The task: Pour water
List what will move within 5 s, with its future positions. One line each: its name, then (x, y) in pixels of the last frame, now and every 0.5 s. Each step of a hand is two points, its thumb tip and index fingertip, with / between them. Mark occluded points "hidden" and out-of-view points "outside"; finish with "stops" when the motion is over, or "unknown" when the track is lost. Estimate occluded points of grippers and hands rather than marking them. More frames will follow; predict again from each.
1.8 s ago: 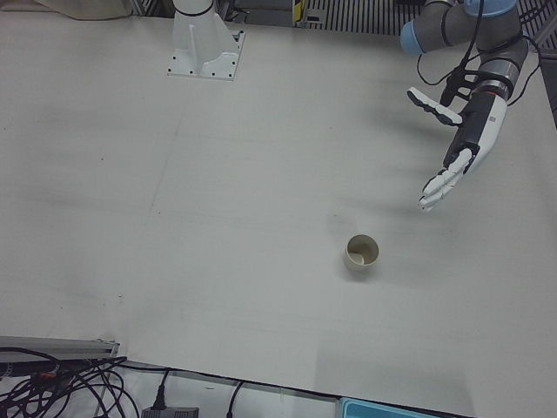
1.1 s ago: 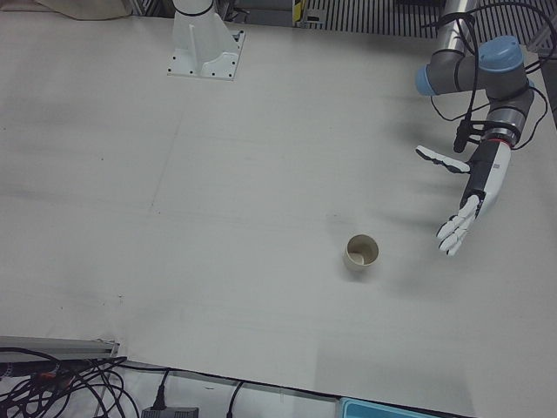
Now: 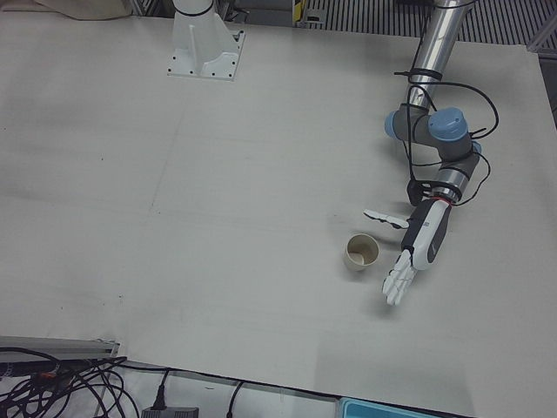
beige paper cup: (360, 253) (360, 253) (360, 253) (361, 253) (361, 253) (360, 252) (355, 251) (349, 249) (339, 244) (310, 225) (291, 214)
right robot hand: (365, 212)/(384, 291) (357, 215)/(372, 296) (349, 219)/(361, 301) (346, 222)/(355, 292) (345, 223)/(352, 278) (344, 225)/(349, 266) (337, 228)/(342, 264) (331, 231)/(335, 262) (320, 229)/(324, 256) (292, 210)/(294, 238) (271, 199)/(273, 227)

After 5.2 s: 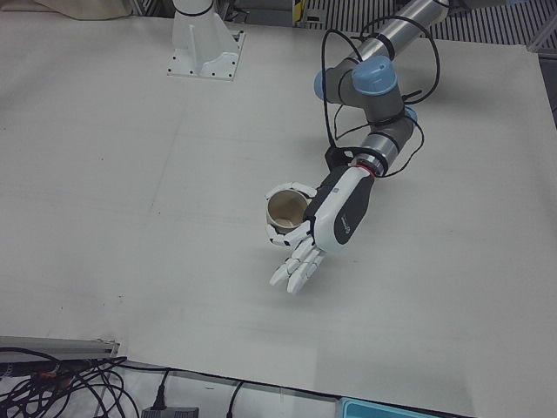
beige paper cup: (287, 212) (285, 214) (283, 216) (280, 217) (281, 219) (283, 221) (283, 221) (281, 221) (276, 223) stops
right robot hand: (266, 197)/(268, 226) (264, 200)/(267, 228) (262, 201)/(264, 230) (260, 202)/(261, 231) (260, 204)/(262, 233) (261, 207)/(264, 235) (261, 207)/(263, 236) (259, 207)/(261, 236) (255, 207)/(257, 237) (251, 208)/(253, 237) (250, 208)/(252, 237)

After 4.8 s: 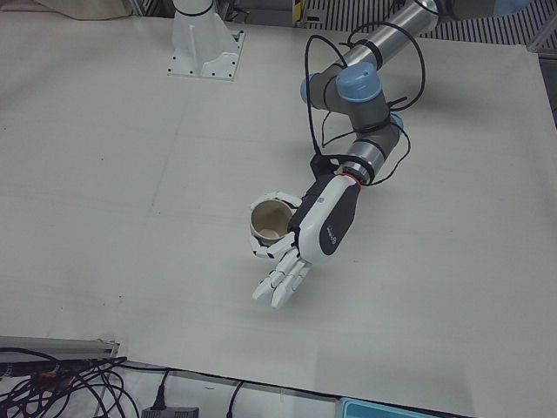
beige paper cup: (272, 223) (273, 224) (274, 225) (261, 222) (247, 220) (233, 218) (213, 212) (192, 206) (172, 200) (149, 195) (127, 190)
right robot hand: (250, 207)/(252, 237) (251, 208)/(253, 238) (252, 209)/(254, 239) (240, 207)/(241, 236) (227, 204)/(226, 234) (215, 202)/(212, 232) (196, 198)/(193, 226) (177, 195)/(174, 220) (159, 191)/(154, 213) (137, 186)/(132, 209) (116, 181)/(109, 205)

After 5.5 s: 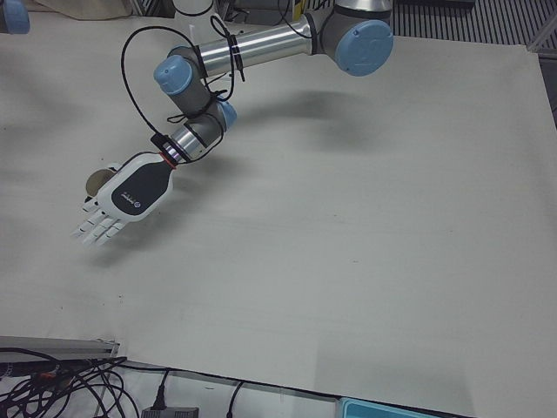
beige paper cup: (104, 185) (100, 184) (96, 182) (93, 182) (89, 183) (120, 192) (153, 203) (157, 205) (161, 207) stops
right robot hand: (94, 177)/(86, 200) (90, 175)/(81, 199) (86, 174)/(76, 197) (81, 173)/(71, 197) (77, 172)/(67, 197) (106, 180)/(99, 207) (139, 189)/(133, 218) (142, 191)/(137, 219) (145, 192)/(141, 221) stops

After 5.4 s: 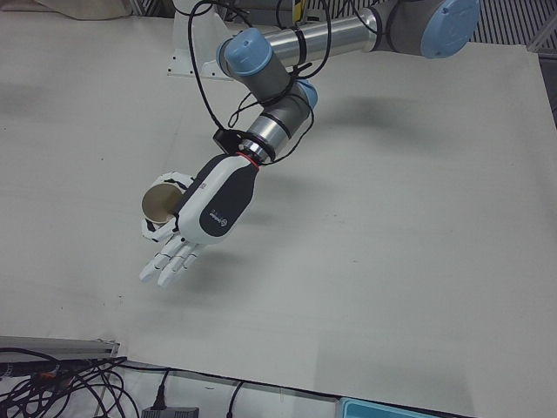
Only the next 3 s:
beige paper cup: (165, 206) (205, 221) (262, 233) (331, 242) (349, 252) (354, 263) (359, 274)
right robot hand: (149, 189)/(144, 220) (185, 202)/(182, 239) (242, 214)/(241, 249) (312, 226)/(314, 256) (337, 229)/(341, 270) (349, 230)/(355, 287) (362, 230)/(370, 303)

